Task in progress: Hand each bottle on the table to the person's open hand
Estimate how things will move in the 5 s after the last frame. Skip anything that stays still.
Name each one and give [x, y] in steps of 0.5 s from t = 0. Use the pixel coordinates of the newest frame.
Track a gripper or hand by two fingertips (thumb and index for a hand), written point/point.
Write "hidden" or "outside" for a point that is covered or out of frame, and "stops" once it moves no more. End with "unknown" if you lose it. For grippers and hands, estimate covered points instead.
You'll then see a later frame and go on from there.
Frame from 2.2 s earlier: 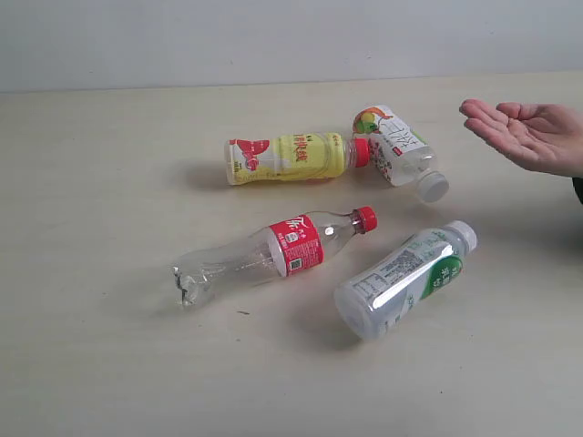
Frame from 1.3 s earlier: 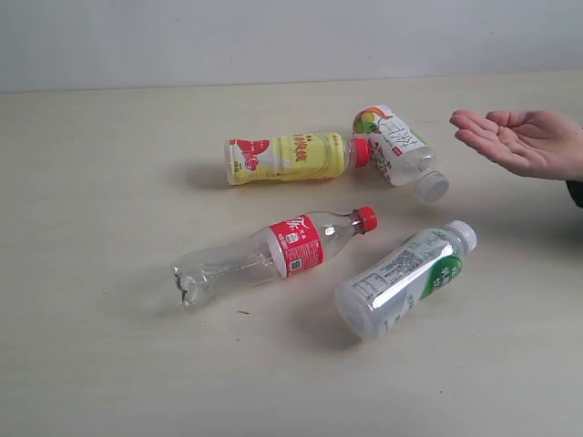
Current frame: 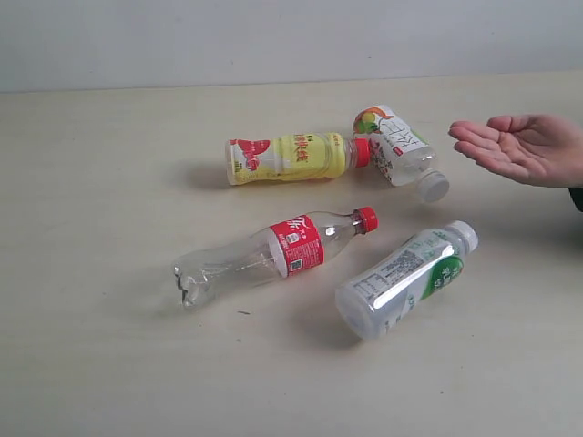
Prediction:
clear bottle with green label: [404, 280] [404, 280] [404, 280] [404, 280] [414, 261] [440, 216] [467, 171] [491, 128] [501, 133] [510, 137] [517, 143]
person's hand: [488, 122]/[452, 125] [485, 125]/[447, 128] [484, 127]/[445, 130] [485, 129]/[445, 133] [484, 130]/[445, 134] [483, 131]/[443, 135] stops
robot's right gripper: outside outside [438, 244]/[402, 185] [435, 307]/[390, 241] [419, 325]/[380, 261] [412, 322]/[388, 275] [438, 277]/[434, 226] [525, 80]/[581, 54] [472, 140]/[524, 130] [466, 127]/[517, 118] [472, 135]/[524, 126]

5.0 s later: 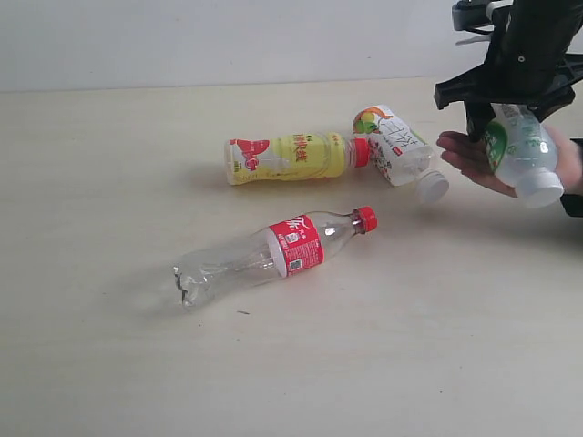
person's hand: [479, 130]/[441, 135] [479, 131]/[441, 137] [477, 131]/[439, 137] [477, 131]/[438, 140] [477, 130]/[436, 142] outside outside outside outside [471, 115]/[451, 111] [468, 123]/[445, 122]
robot's right gripper: [472, 135]/[524, 126] [473, 135]/[525, 125] [465, 132]/[528, 120] [458, 131]/[536, 117] [457, 132]/[540, 112] [459, 91]/[547, 72] [441, 52]/[529, 41] [402, 57]/[478, 53] [331, 107]/[394, 73] [315, 149]/[335, 81] [251, 274]/[236, 194]

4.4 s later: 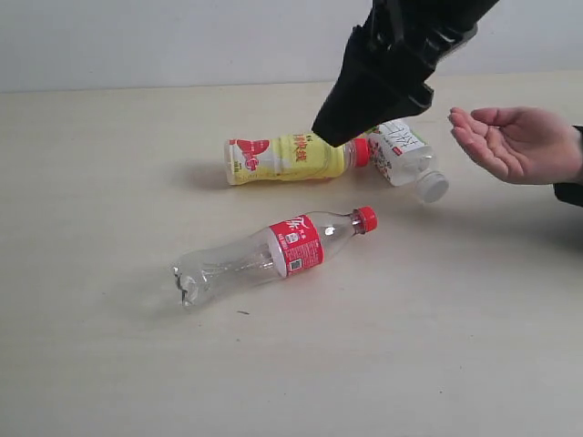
clear cola bottle with red label: [273, 255] [273, 255] [273, 255] [273, 240] [313, 203] [412, 133] [523, 79] [514, 97] [500, 126] [493, 132] [493, 133]
person's hand: [472, 113]/[452, 109] [469, 121]/[446, 120] [465, 129]/[441, 130] [461, 134]/[435, 136] [459, 137]/[432, 141] [459, 137]/[431, 142] [458, 137]/[429, 143] [457, 136]/[431, 140] [456, 132]/[429, 135] [461, 130]/[438, 133] [466, 127]/[443, 130]
robot's right gripper: [323, 131]/[351, 69] [248, 250]/[240, 168] [251, 297]/[235, 224] [243, 291]/[241, 257] [216, 208]/[235, 175] [341, 122]/[374, 93] [469, 63]/[513, 47] [455, 71]/[495, 63] [455, 108]/[491, 102] [450, 116]/[485, 110] [444, 117]/[491, 110]

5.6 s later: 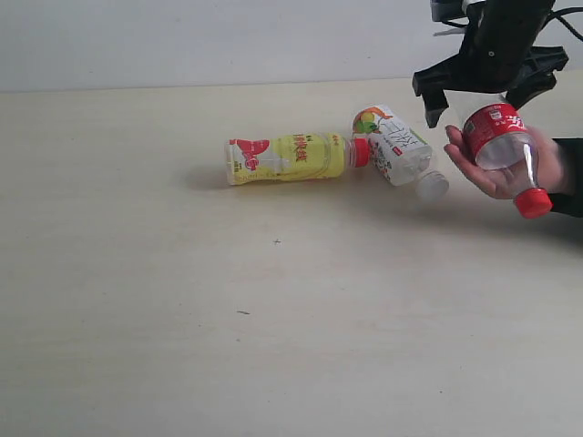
clear cola bottle with red label: [495, 134] [495, 134] [516, 129] [576, 96] hidden hidden hidden hidden hidden hidden hidden
person's hand: [472, 124]/[447, 127] [473, 124]/[447, 127] [508, 122]/[476, 131] [580, 127]/[556, 133] outside outside [536, 72]/[493, 96] [457, 141]/[425, 146] [465, 147]/[433, 156] [466, 149]/[430, 159] [471, 150]/[435, 160]
robot's right gripper: [430, 121]/[506, 108] [444, 68]/[527, 50] outside outside outside outside outside outside [387, 67]/[454, 52] [374, 137]/[429, 119] [376, 150]/[424, 135]

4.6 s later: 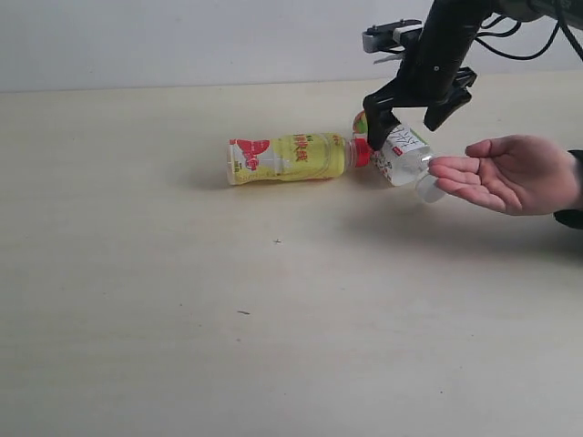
bottle with white fruit label: [398, 150] [401, 151] [390, 108] [409, 40] [460, 17] [516, 69] [538, 114] [513, 142] [505, 150] [511, 149] [514, 148]
person's hand: [466, 150]/[431, 161] [472, 150]/[436, 160] [472, 150]/[437, 160] [472, 148]/[437, 158] [471, 147]/[436, 156] [472, 145]/[436, 154] [472, 144]/[438, 152] [475, 141]/[442, 148] [475, 140]/[442, 148] [478, 138]/[446, 145] [479, 137]/[448, 144]
robot's right gripper: [374, 145]/[427, 128] [380, 149]/[420, 137] [383, 141]/[417, 131] [377, 16]/[420, 15] outside [490, 54]/[550, 46] [517, 106]/[579, 94] [481, 130]/[537, 120] [475, 137]/[530, 127] [480, 138]/[543, 123] [472, 141]/[556, 121]

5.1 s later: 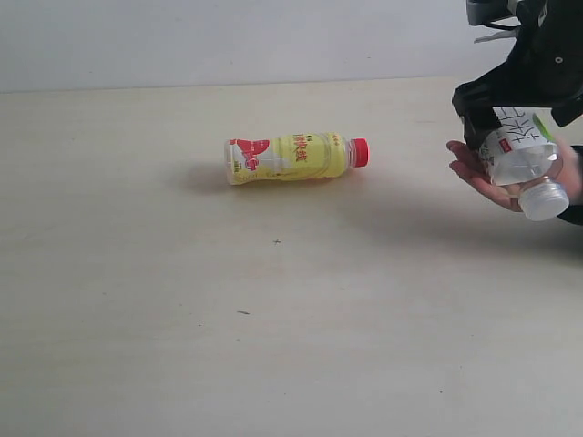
bottle with white fruit label: [514, 148] [526, 158] [533, 164] hidden hidden hidden hidden hidden hidden hidden hidden
person's hand: [479, 137]/[447, 144] [518, 140]/[470, 159] [539, 141]/[483, 168] outside outside [506, 96]/[460, 122] [498, 106]/[456, 131] [490, 118]/[452, 142] [487, 137]/[452, 156] [485, 145]/[449, 155] [486, 141]/[451, 154]
robot's right gripper: [472, 141]/[556, 120] [481, 103]/[570, 81] [453, 69]/[540, 54] [456, 46]/[546, 33] [455, 46]/[544, 34] [453, 42]/[542, 31] [443, 47]/[530, 37] [431, 47]/[499, 13] [356, 76]/[389, 11] [273, 140]/[278, 76] [280, 181]/[277, 123]

